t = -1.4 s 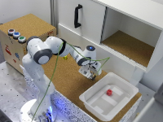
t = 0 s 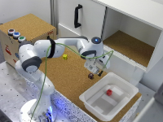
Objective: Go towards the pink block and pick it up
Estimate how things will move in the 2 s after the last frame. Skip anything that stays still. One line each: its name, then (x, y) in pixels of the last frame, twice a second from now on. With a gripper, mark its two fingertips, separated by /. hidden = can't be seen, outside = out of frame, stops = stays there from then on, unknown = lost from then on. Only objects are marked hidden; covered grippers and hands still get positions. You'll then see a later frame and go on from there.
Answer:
gripper: (104, 68)/(96, 62) (110, 77)/(102, 71) (115, 85)/(106, 80) (117, 90)/(108, 86) (116, 93)/(107, 89)

